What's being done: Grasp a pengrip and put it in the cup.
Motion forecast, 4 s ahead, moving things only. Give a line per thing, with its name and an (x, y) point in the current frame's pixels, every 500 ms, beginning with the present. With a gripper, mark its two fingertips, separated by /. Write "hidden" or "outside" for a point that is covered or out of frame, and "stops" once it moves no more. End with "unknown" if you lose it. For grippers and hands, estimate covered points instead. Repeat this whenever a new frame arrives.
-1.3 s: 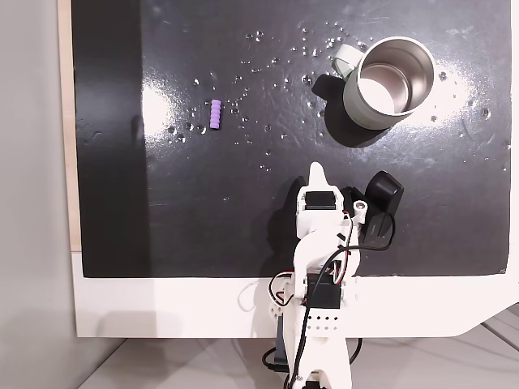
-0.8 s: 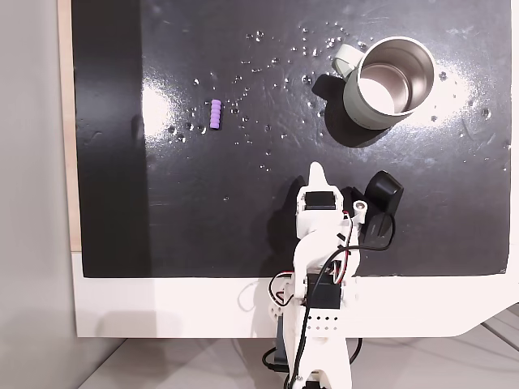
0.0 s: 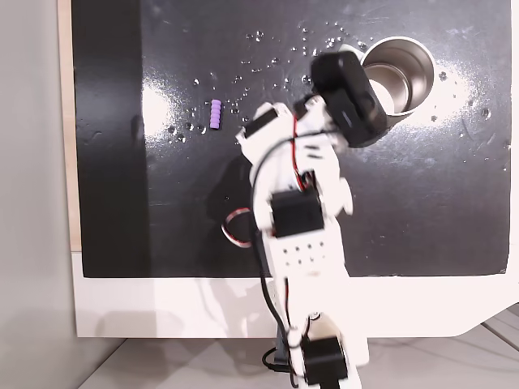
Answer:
gripper: (268, 114)/(268, 114) (232, 124)/(216, 111) (227, 139)/(210, 128) (222, 127)/(205, 118) (222, 121)/(206, 113) (223, 117)/(222, 116) (236, 85)/(235, 85) (358, 72)/(357, 71) (408, 76)/(408, 76)

